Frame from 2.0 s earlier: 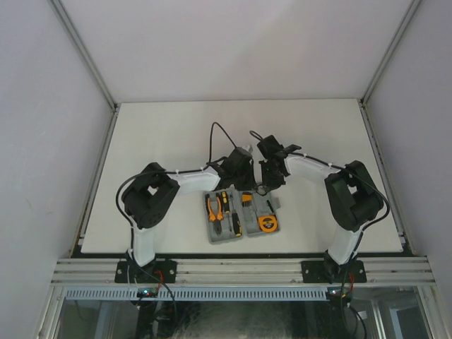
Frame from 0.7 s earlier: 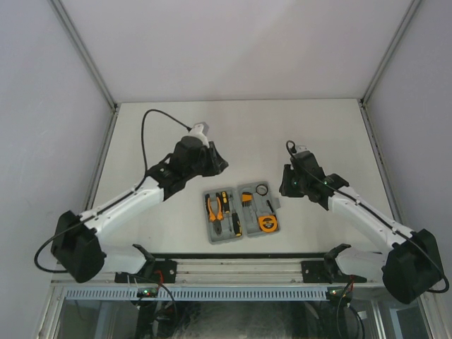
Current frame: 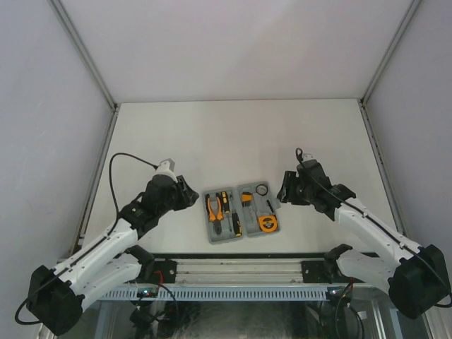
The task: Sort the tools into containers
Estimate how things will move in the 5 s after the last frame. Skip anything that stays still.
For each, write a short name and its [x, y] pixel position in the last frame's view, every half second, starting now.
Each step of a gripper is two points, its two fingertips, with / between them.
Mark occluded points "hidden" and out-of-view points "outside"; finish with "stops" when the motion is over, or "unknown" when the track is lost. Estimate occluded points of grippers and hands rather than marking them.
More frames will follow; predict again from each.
grey tool case: [241, 212] [241, 212] [241, 212] [241, 212] [241, 212] [240, 213] [239, 213] [238, 208] [238, 204] stops
robot's left gripper: [191, 196]/[197, 194] [187, 208]/[193, 206] [189, 210]/[194, 208] [189, 210]/[195, 208] [189, 211]/[195, 209] [193, 210]/[200, 207] [200, 214]/[208, 212] [205, 211]/[210, 209] [206, 205]/[213, 202] stops
robot's right gripper: [279, 196]/[291, 197] [277, 201]/[286, 202] [276, 201]/[281, 202] [276, 200]/[279, 201] [276, 200]/[277, 200] [276, 206]/[277, 206] [275, 206]/[275, 206] [272, 203]/[273, 204] [272, 196]/[272, 196] stops

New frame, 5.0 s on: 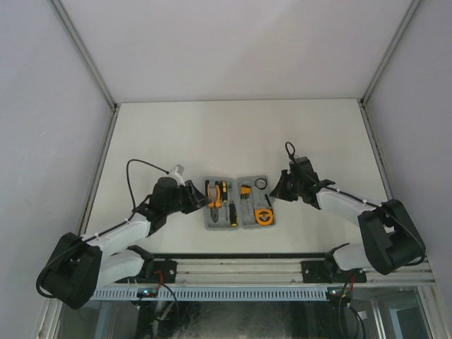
robot's left gripper: [207, 202]/[212, 200] [208, 198]/[211, 197] [210, 190]/[212, 189] [216, 188]/[218, 187] [219, 188]/[221, 187] [223, 188]/[225, 187] [226, 190]/[228, 190] [223, 192]/[226, 191] [238, 191]/[241, 191] [244, 196]/[248, 196] [249, 194]/[253, 195]
robot's right gripper: [271, 195]/[271, 195] [270, 195]/[270, 195] [266, 195]/[266, 196] [257, 198]/[258, 198] [256, 199]/[257, 199] [257, 196]/[257, 196] [264, 198]/[266, 199] [276, 193]/[280, 194] [269, 198]/[274, 199] [268, 200]/[269, 201] [269, 201]/[270, 201]

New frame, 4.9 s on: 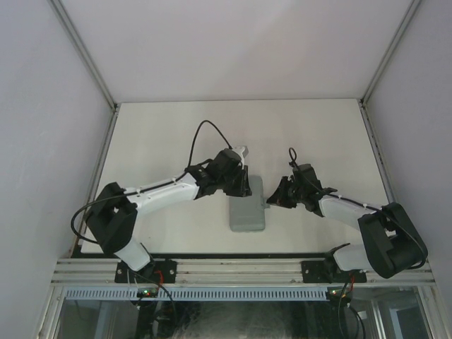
robot's left gripper: [248, 193]/[251, 194] [253, 203]/[256, 203] [255, 202]/[257, 202] [255, 201]/[258, 201] [238, 198]/[250, 201] [238, 192]/[258, 199] [237, 195]/[257, 203] [240, 194]/[261, 202] [242, 197]/[260, 204] [244, 199]/[258, 204] [223, 198]/[236, 201]

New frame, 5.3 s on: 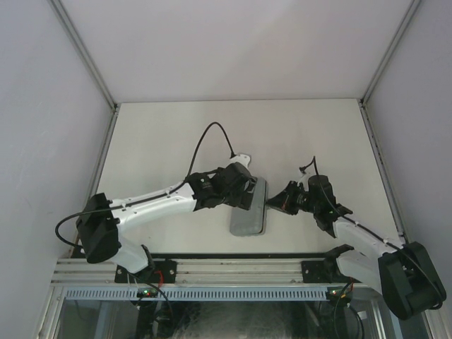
grey tool case: [249, 206] [251, 206] [251, 206] [251, 206] [249, 206] [246, 204] [243, 203] [240, 201] [240, 202] stops
robot's left gripper: [230, 194]/[250, 200] [241, 200]/[261, 208] [248, 202]/[266, 210] [245, 203]/[263, 211] [249, 206]/[262, 212] [234, 199]/[244, 203] [220, 200]/[230, 203] [215, 201]/[225, 202] [212, 207]/[225, 206] [201, 212]/[218, 212] [201, 202]/[216, 202]
robot's right gripper: [266, 202]/[266, 202] [266, 201]/[266, 201] [265, 201]/[265, 201] [265, 201]/[265, 201] [266, 202]/[266, 202] [268, 202]/[268, 202] [269, 201]/[269, 201] [273, 201]/[273, 201] [276, 200]/[276, 201] stops

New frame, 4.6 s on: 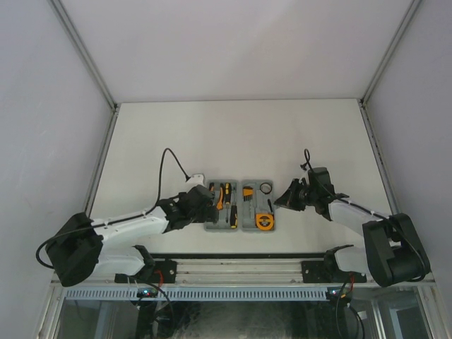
grey tool case: [239, 206] [239, 206] [239, 206] [239, 206] [249, 208] [258, 210] stops
robot's left gripper: [197, 213]/[215, 213] [204, 201]/[216, 202] [205, 204]/[214, 205] [203, 193]/[212, 192] [216, 199]/[224, 199] [227, 209]/[235, 210] [223, 192]/[226, 192] [225, 197]/[226, 197] [226, 197]/[227, 197] stops
robot's right gripper: [276, 202]/[277, 202] [278, 202]/[280, 202] [285, 197]/[286, 197] [283, 194]/[284, 194] [280, 197]/[281, 198] [279, 197]/[280, 197] [251, 201]/[252, 201] [239, 205]/[239, 206] stops

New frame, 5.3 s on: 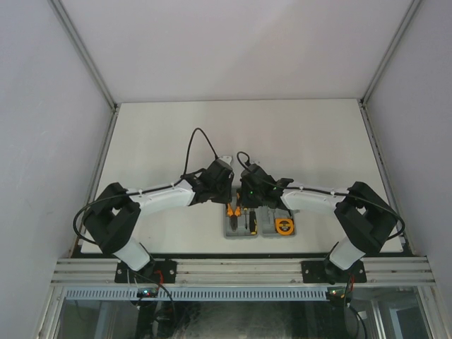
robot's left gripper: [229, 198]/[231, 198] [230, 198]/[232, 198] [231, 200]/[233, 200] [226, 200]/[229, 200] [208, 182]/[215, 182] [202, 194]/[209, 193] [202, 194]/[210, 193] [201, 196]/[208, 195] [201, 195]/[212, 193] [208, 201]/[220, 198] [209, 200]/[221, 198]
robot's right gripper: [238, 204]/[239, 204] [239, 206]/[239, 206] [235, 205]/[235, 205] [236, 208]/[237, 208] [263, 204]/[267, 204] [280, 220]/[284, 220] [278, 222]/[281, 222] [273, 223]/[274, 223] [278, 202]/[282, 203] [290, 199]/[296, 201] [290, 202]/[294, 203]

